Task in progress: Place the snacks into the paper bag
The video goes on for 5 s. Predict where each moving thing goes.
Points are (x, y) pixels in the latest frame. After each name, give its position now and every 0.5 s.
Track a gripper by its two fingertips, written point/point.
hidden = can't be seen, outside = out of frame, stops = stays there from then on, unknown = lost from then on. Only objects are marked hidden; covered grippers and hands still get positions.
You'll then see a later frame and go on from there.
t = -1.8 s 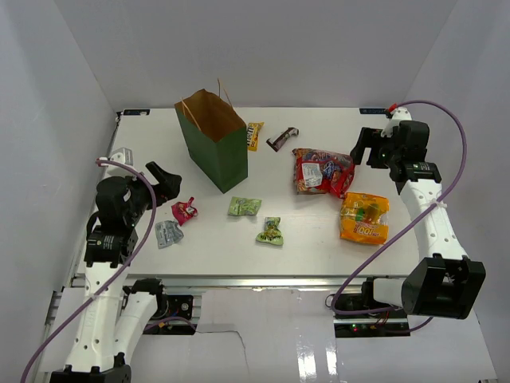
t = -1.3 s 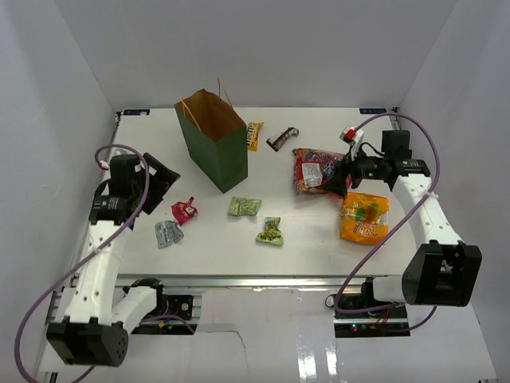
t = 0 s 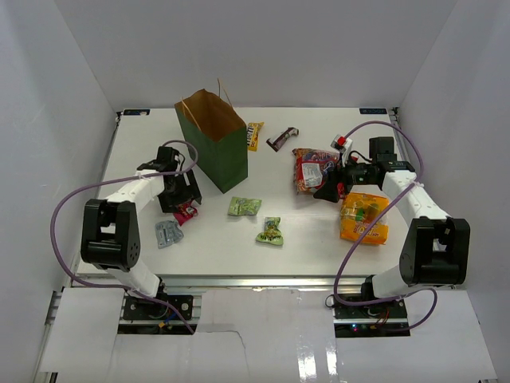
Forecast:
small pink snack packet: (185, 211) (183, 208) (189, 186) (213, 127) hidden hidden hidden hidden hidden hidden hidden
small green snack packet: (270, 231) (270, 231) (270, 231) (270, 231) (270, 231) (270, 231) (270, 231) (270, 231) (273, 230) (267, 200) (230, 137)
robot's left gripper: (178, 211)/(200, 203) (179, 216)/(190, 211) (182, 186)/(189, 183) (217, 124)/(224, 123) (216, 122)/(232, 121) (214, 109)/(237, 108) (170, 178)/(191, 171) (172, 204)/(190, 190) (172, 206)/(189, 192) (174, 226)/(190, 211) (171, 237)/(189, 219)
robot's right gripper: (314, 195)/(323, 181) (314, 195)/(323, 181) (314, 195)/(323, 181) (314, 193)/(323, 180) (313, 199)/(321, 184) (277, 231)/(276, 208) (261, 222)/(278, 205) (260, 226)/(279, 211) (264, 229)/(276, 221) (262, 215)/(268, 208) (214, 110)/(219, 98)

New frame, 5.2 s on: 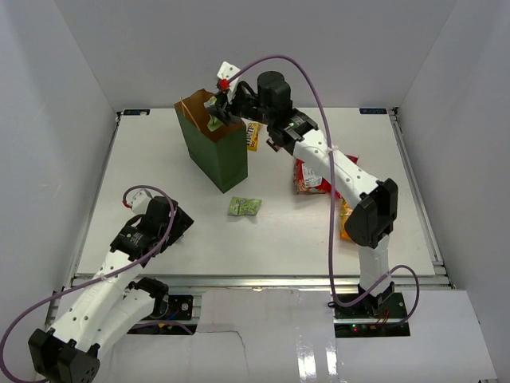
small silver snack packet: (168, 233) (168, 233) (168, 232) (169, 225) (182, 196) (207, 116) (210, 105) hidden hidden hidden hidden
robot's left gripper: (170, 237)/(188, 220) (169, 238)/(186, 220) (162, 241)/(180, 227) (170, 226)/(174, 224) (186, 193)/(188, 191) (211, 110)/(213, 109) (212, 97)/(214, 96) (199, 96)/(221, 87) (167, 146)/(189, 141) (167, 209)/(182, 198) (171, 210)/(186, 197)
robot's right gripper: (206, 109)/(212, 97) (202, 122)/(217, 97) (261, 190)/(265, 162) (280, 218)/(285, 195) (279, 216)/(283, 194) (279, 217)/(283, 195) (279, 217)/(283, 194) (268, 207)/(270, 185) (247, 224)/(248, 201) (241, 218)/(239, 196) (246, 224)/(245, 219)

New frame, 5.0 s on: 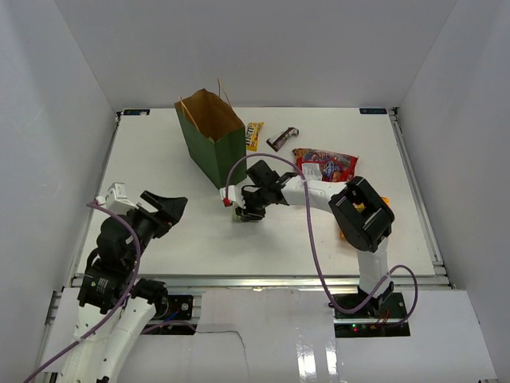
small green snack packet: (246, 212) (243, 195) (218, 131) hidden hidden hidden hidden hidden hidden hidden hidden
yellow M&M's packet: (253, 136) (253, 136) (253, 136) (253, 136) (253, 136) (253, 136) (253, 136) (251, 138) (258, 139) (260, 103) (214, 109)
robot's left gripper: (170, 210)/(185, 197) (176, 209)/(191, 197) (179, 210)/(194, 199) (180, 210)/(195, 199) (183, 208)/(199, 198) (189, 209)/(205, 198) (191, 210)/(205, 197) (193, 211)/(207, 198) (191, 209)/(205, 195) (191, 201)/(206, 191) (187, 203)/(202, 195)
robot's right gripper: (244, 221)/(243, 215) (246, 208)/(245, 204) (212, 119)/(212, 117) (206, 126)/(213, 112) (250, 101)/(263, 82) (260, 133)/(274, 133) (252, 129)/(265, 130) (249, 132)/(259, 134) (254, 138)/(255, 138) (272, 94)/(272, 94) (207, 108)/(207, 107)

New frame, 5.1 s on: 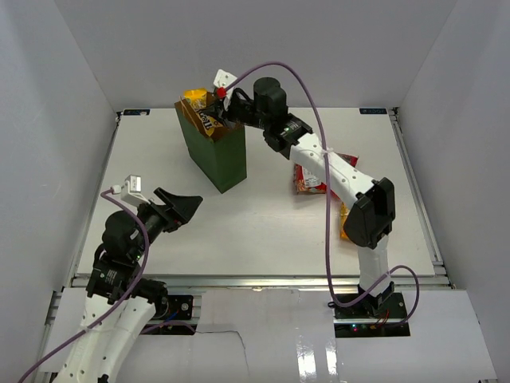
brown chocolate bar: hidden hidden (282, 139) (282, 139) (282, 139) (282, 139) (285, 137) (268, 98) (208, 101) hidden hidden
robot's left gripper: (187, 204)/(201, 196) (187, 207)/(201, 199) (189, 210)/(204, 201) (193, 211)/(208, 200) (195, 212)/(210, 200) (196, 210)/(211, 198) (197, 202)/(212, 191) (198, 198)/(213, 189) (196, 202)/(210, 195) (201, 204)/(215, 198) (254, 197)/(270, 193)
robot's right gripper: (204, 108)/(204, 108) (205, 115)/(212, 100) (272, 94)/(290, 85) (274, 136)/(289, 140) (275, 136)/(289, 141) (277, 132)/(289, 137) (282, 134)/(286, 135) (268, 98)/(269, 96) (206, 107)/(208, 102) (207, 120)/(217, 101) (301, 138)/(315, 119)

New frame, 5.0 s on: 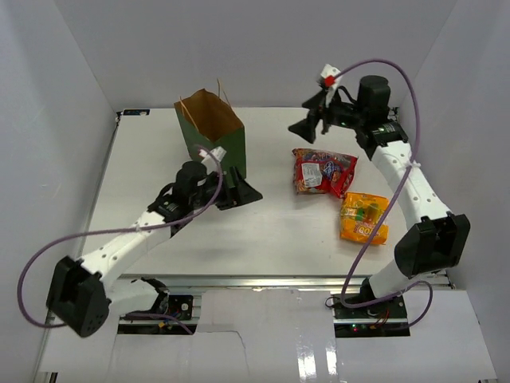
large red snack bag: (324, 172) (324, 171) (327, 171) (327, 172) (316, 172) (311, 161) (302, 134) (274, 94) (220, 73) (223, 73) (214, 67)
robot's left gripper: (245, 200)/(261, 195) (292, 180)/(311, 177) (302, 179)/(317, 176) (311, 176)/(313, 176) (315, 162)/(317, 162) (309, 151)/(310, 152) (301, 122)/(304, 123) (272, 78)/(275, 80) (216, 55)/(219, 55) (211, 54)/(214, 55) (199, 43)/(202, 44)
robot's right gripper: (287, 127)/(300, 105) (334, 181)/(350, 168) (333, 182)/(348, 168) (334, 181)/(350, 167) (337, 169)/(353, 155) (343, 160)/(360, 145) (347, 148)/(364, 131) (347, 154)/(364, 139) (346, 159)/(363, 145) (345, 162)/(362, 149) (344, 163)/(361, 150)

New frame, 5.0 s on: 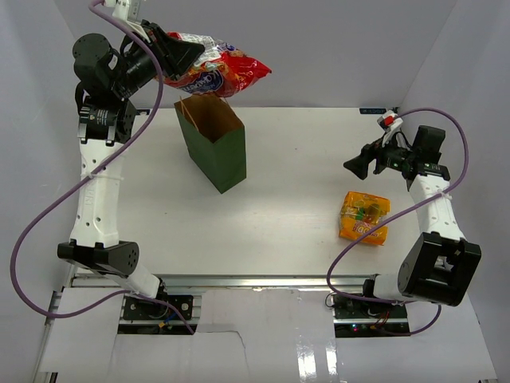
large red snack bag: (215, 66) (203, 72) (198, 82) (199, 89) (198, 95) (197, 97) (194, 96) (196, 99) (201, 109) stops
robot's left gripper: (199, 43)/(202, 44) (186, 49)/(189, 50) (193, 63)/(196, 64) (192, 70)/(194, 71) (190, 75)/(193, 76) (190, 78)/(193, 80) (183, 75)/(186, 78) (184, 76)/(187, 80) (187, 91)/(189, 95) (188, 95)/(190, 99) (187, 99)/(189, 103)
robot's right gripper: (344, 163)/(361, 150) (344, 164)/(361, 151) (346, 164)/(363, 152) (345, 165)/(361, 152) (344, 164)/(360, 151) (344, 164)/(359, 151) (344, 164)/(359, 152) (344, 164)/(358, 152) (344, 164)/(359, 152) (343, 167)/(358, 156) (312, 157)/(323, 138)

